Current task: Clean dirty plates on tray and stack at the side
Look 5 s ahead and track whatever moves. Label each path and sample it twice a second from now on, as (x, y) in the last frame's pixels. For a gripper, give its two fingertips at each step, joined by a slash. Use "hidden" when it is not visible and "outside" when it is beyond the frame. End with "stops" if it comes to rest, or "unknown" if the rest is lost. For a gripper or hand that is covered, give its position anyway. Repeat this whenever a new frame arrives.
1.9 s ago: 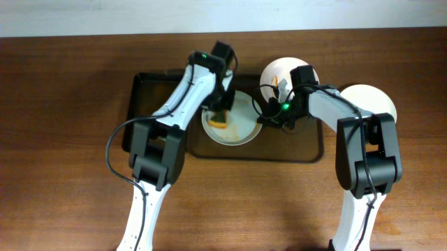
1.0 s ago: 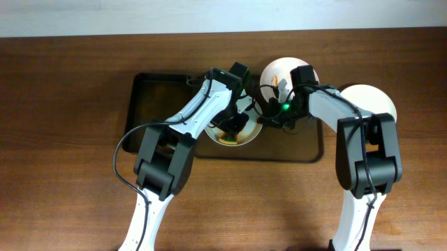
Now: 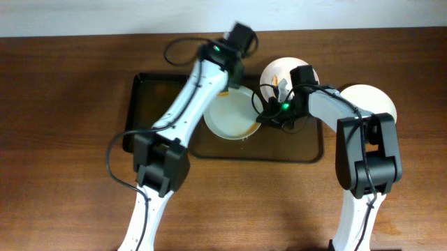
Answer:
green and yellow sponge: (222, 88) (199, 76) (195, 72) stops
pale green plate: (233, 113) (226, 113) (260, 111) (275, 102) (296, 99) (324, 106) (346, 109) (364, 111) stops
pinkish white plate: (290, 84) (290, 84) (290, 84) (290, 84) (290, 84) (290, 84) (290, 84) (289, 86) (282, 94) (268, 104) (253, 114)
robot's left gripper: (220, 84)/(220, 84) (193, 62)/(193, 62) stops
robot's right gripper: (259, 121)/(260, 121) (249, 116)/(257, 118) (283, 116)/(283, 116) (300, 100)/(300, 100) (305, 100)/(305, 100) (391, 113)/(391, 113) (402, 123)/(407, 128) (310, 78)/(323, 83) (304, 111)/(305, 112) (283, 129)/(289, 131) (270, 112)/(280, 106)

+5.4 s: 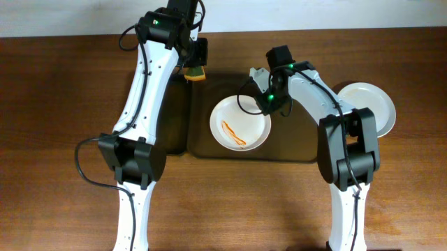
green and yellow sponge: (195, 73) (195, 73) (199, 82) (221, 105) (228, 107) (233, 112) (233, 112) (234, 114) (227, 106) (202, 70) (188, 70)
pinkish white plate: (240, 123) (253, 115) (248, 114) (240, 109) (240, 109) (240, 111) (239, 112) (238, 111) (237, 111) (253, 108) (329, 93)
robot's left gripper: (195, 60)/(195, 60) (195, 61)/(195, 61) (200, 71)/(200, 71) (223, 99)/(223, 99) (234, 120)/(234, 120) (224, 95)/(224, 95) (242, 109)/(242, 109) (222, 120)/(222, 120) (222, 100)/(222, 100) (201, 58)/(201, 58) (187, 59)/(187, 59)
robot's right gripper: (261, 108)/(261, 108) (275, 116)/(285, 120) (274, 120)/(274, 121) (267, 115)/(267, 115) (266, 115)/(267, 115) (266, 115)/(266, 115) (266, 116)/(267, 116) (265, 116)/(265, 116) (265, 116)/(265, 116) (271, 116)/(271, 117) (361, 99)/(361, 99)

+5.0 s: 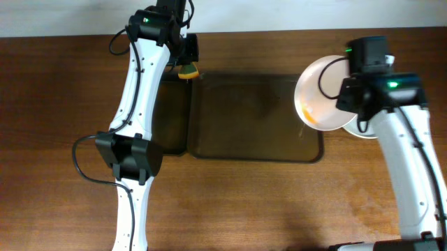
green and yellow sponge: (188, 70) (188, 70) (188, 70) (180, 80) (160, 104) (156, 108) stops
pinkish white plate: (329, 93) (334, 82) (357, 90) (382, 112) (368, 109) stops
robot's left gripper: (187, 59)/(187, 59) (187, 59)/(187, 59) (187, 59)/(187, 59) (186, 60)/(186, 60) (148, 92)/(148, 92) (136, 76)/(159, 76) (118, 50)/(155, 48) (117, 50)/(155, 48) (117, 50)/(155, 48) (117, 50)/(155, 48) (117, 33)/(155, 31)
robot's right gripper: (361, 99)/(361, 99) (356, 77)/(357, 77) (409, 102)/(409, 102) (395, 123)/(402, 128) (331, 102)/(348, 107) (336, 85)/(356, 91) (362, 95)/(410, 105) (346, 117)/(393, 114) (318, 154)/(356, 151) stops

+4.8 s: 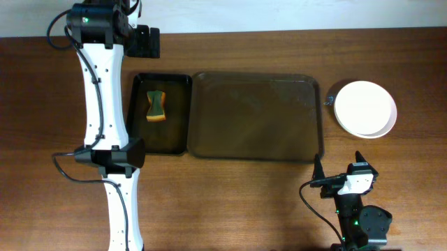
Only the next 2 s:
robot's left gripper: (116, 50)/(154, 48) (89, 52)/(134, 52) (102, 155)/(144, 154) (108, 161)/(148, 162) (108, 161)/(148, 162)

